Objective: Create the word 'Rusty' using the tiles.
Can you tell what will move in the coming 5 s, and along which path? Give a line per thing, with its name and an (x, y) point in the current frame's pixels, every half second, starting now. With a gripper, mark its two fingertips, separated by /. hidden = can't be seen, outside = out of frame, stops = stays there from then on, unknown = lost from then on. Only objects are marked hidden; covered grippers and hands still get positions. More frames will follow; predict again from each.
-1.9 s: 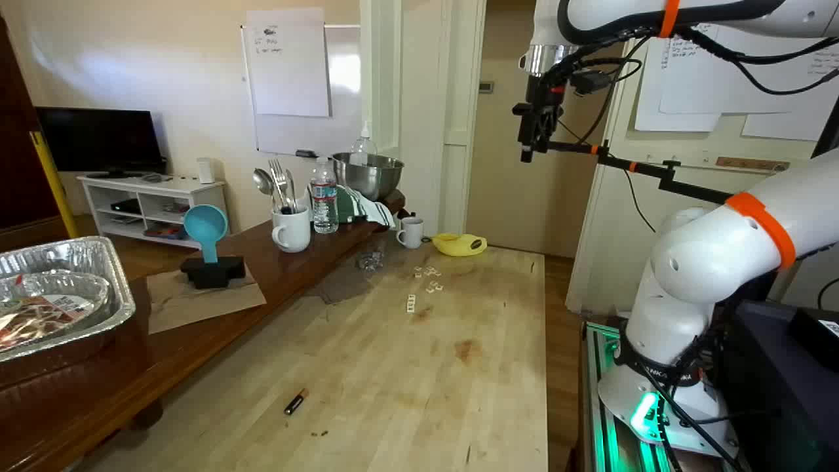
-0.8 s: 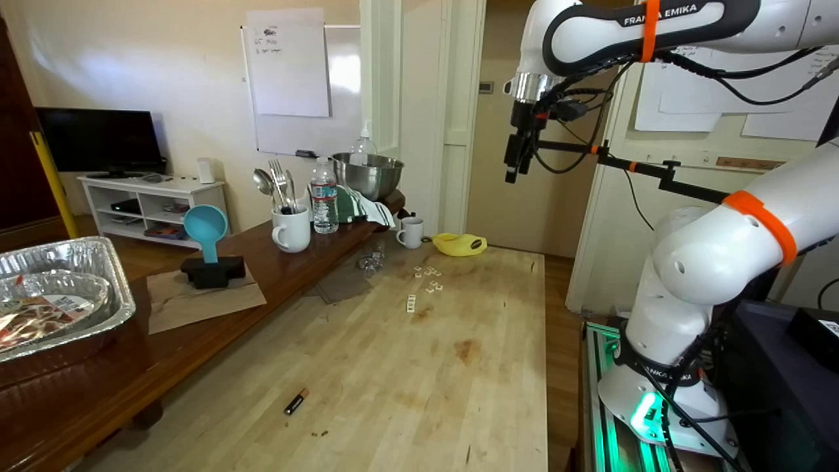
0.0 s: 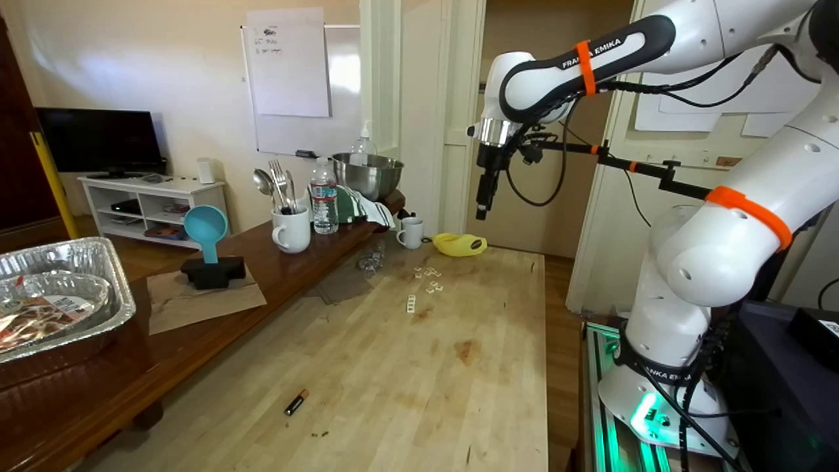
gripper: (487, 210)/(482, 219) (480, 207)/(474, 217) (461, 213)/(455, 226) (456, 228)/(452, 241) (451, 232)/(447, 244) (450, 238)/(446, 251) (441, 254)/(440, 262) (432, 265)/(432, 266) (428, 269)/(428, 269) stops

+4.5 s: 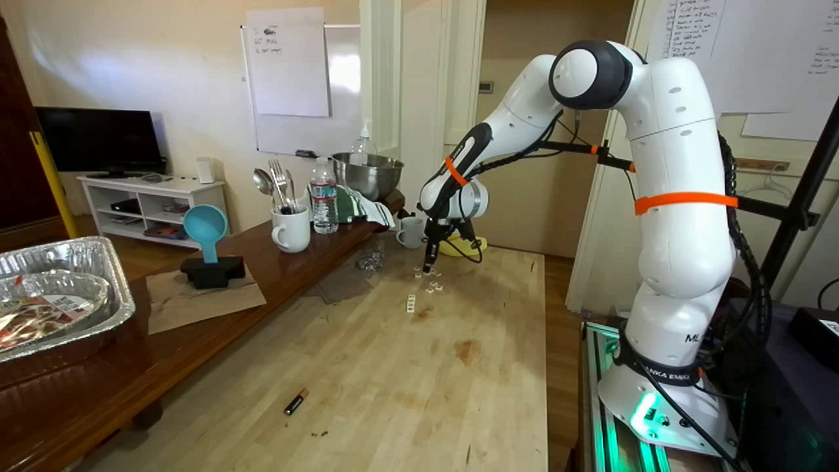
cream letter tile Y: (427, 273) (427, 276) (426, 279) (424, 282) (419, 285) (415, 289) stops
gripper: (427, 271)/(427, 271) (427, 272)/(427, 272) (429, 277)/(429, 277) (425, 280)/(425, 280) (420, 282)/(420, 283) (416, 285)/(415, 286) (414, 290)/(414, 290) stops

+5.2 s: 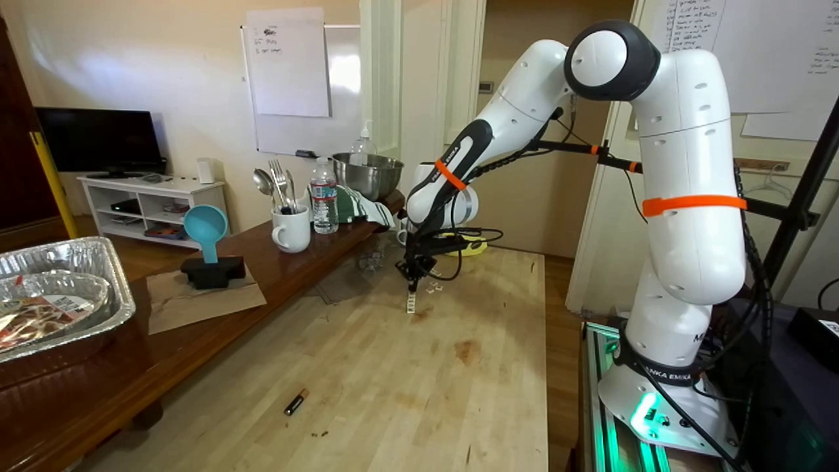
gripper: (413, 290)/(413, 290) (413, 285)/(413, 285) (427, 286)/(426, 286) (432, 289)/(432, 289) (437, 287)/(436, 287) (444, 280)/(444, 280) (439, 272)/(439, 272) (430, 268)/(426, 274) (425, 274)/(422, 289) stops

